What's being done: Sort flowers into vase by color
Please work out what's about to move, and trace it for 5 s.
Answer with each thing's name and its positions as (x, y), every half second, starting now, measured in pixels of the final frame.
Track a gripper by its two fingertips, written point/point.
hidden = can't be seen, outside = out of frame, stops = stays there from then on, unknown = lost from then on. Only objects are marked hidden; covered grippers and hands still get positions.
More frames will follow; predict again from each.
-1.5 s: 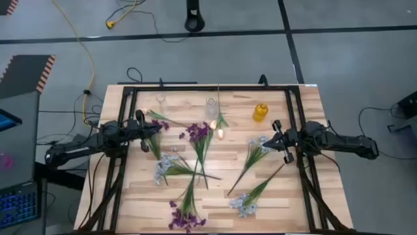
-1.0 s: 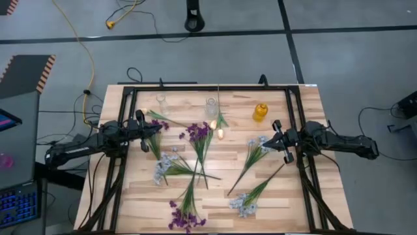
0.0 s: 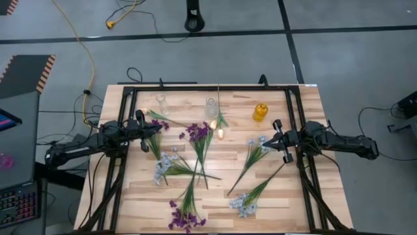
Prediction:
robot's right gripper: (263, 146)/(263, 145) (264, 145)/(264, 144) (268, 142)/(268, 141) (269, 136)/(268, 134) (271, 136)/(266, 130) (275, 127)/(270, 121) (262, 124)/(260, 118) (243, 134)/(247, 130) (237, 154)/(247, 153) (244, 168)/(255, 167) (245, 169)/(255, 168)

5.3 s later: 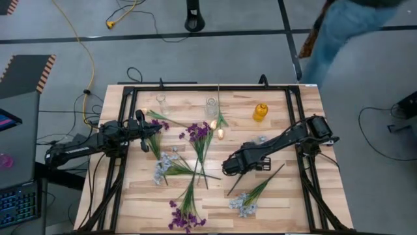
light blue flower bunch: (255, 155) (255, 155) (255, 155) (254, 155) (252, 153) (241, 141) (223, 113) (209, 85) (205, 66) (199, 67) (198, 70)
robot's right gripper: (246, 164)/(256, 165) (247, 162)/(257, 164) (248, 162)/(258, 165) (249, 163)/(253, 165) (249, 164)/(250, 164) (238, 154)/(239, 154) (219, 124)/(220, 124) (210, 93)/(211, 92) (206, 75)/(207, 74) (200, 74)/(201, 73) (202, 76)/(203, 75)

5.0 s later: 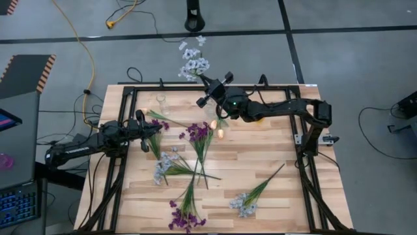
light blue flower bunch: (198, 70) (197, 74) (196, 78) (196, 78) (197, 77) (204, 79) stops
robot's left gripper: (162, 127)/(162, 127) (162, 127)/(162, 127) (162, 127)/(162, 127) (162, 127)/(162, 127) (162, 127)/(162, 127) (162, 127)/(162, 127) (162, 127)/(162, 127) (160, 120)/(161, 124) (155, 112)/(157, 120) (141, 107)/(145, 113) (142, 108)/(147, 114)
robot's right gripper: (202, 76)/(203, 75) (202, 80)/(203, 79) (202, 88)/(203, 87) (202, 88)/(204, 86) (201, 89)/(205, 86) (206, 89)/(215, 84) (210, 95)/(219, 90) (215, 102)/(224, 96) (222, 107)/(231, 99) (228, 110)/(236, 102) (227, 112)/(235, 104)

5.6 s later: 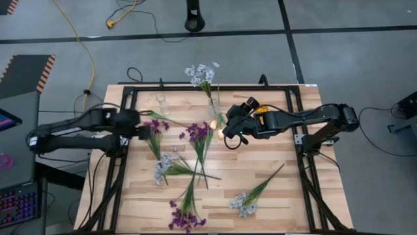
purple flower bunch: (154, 140) (154, 140) (154, 140) (154, 140) (154, 140) (153, 142) (154, 139) (161, 127) (162, 100) (155, 82) (154, 73)
robot's left gripper: (140, 135)/(149, 136) (144, 139)/(154, 141) (148, 141)/(158, 143) (151, 143)/(161, 145) (151, 144)/(159, 146) (153, 144)/(156, 145) (156, 140)/(156, 140) (160, 131)/(160, 132) (164, 104)/(164, 105) (158, 86)/(158, 86) (154, 76)/(155, 76)

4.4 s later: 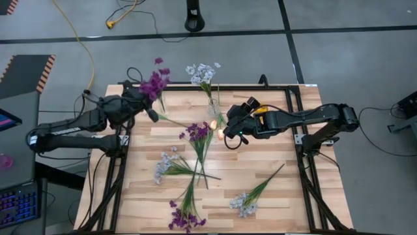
purple flower bunch: (156, 84) (153, 73) (158, 72) (159, 74) (160, 76) stops
robot's left gripper: (159, 89)/(159, 89) (155, 77)/(155, 77) (159, 77)/(159, 77) (160, 79)/(161, 79) (158, 79)/(162, 81) (153, 79)/(161, 84) (150, 92)/(156, 98) (149, 109)/(153, 116) (147, 117)/(150, 125) stops
robot's right gripper: (227, 114)/(234, 106) (227, 114)/(234, 106) (227, 114)/(234, 106) (227, 114)/(234, 106) (227, 114)/(234, 106) (227, 114)/(234, 106) (221, 121)/(228, 115) (219, 132)/(226, 124) (235, 175)/(235, 164) (256, 193)/(254, 182) (261, 194)/(259, 184)

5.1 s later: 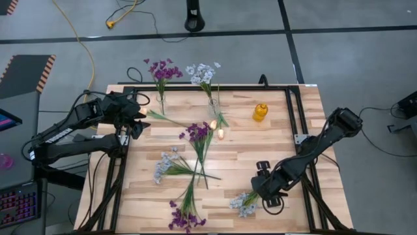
light blue flower bunch: (252, 196) (252, 196) (253, 196) (252, 196) (238, 188) (205, 164) (210, 140) (216, 116) (221, 96) (219, 96) (217, 93)
robot's right gripper: (261, 194)/(258, 183) (260, 195)/(257, 184) (260, 194)/(257, 184) (260, 195)/(259, 189) (245, 190)/(245, 189) (210, 166)/(210, 165) (197, 123)/(197, 121) (205, 101)/(205, 100) (215, 96)/(216, 94) (211, 97)/(211, 96) (211, 95)/(211, 94)

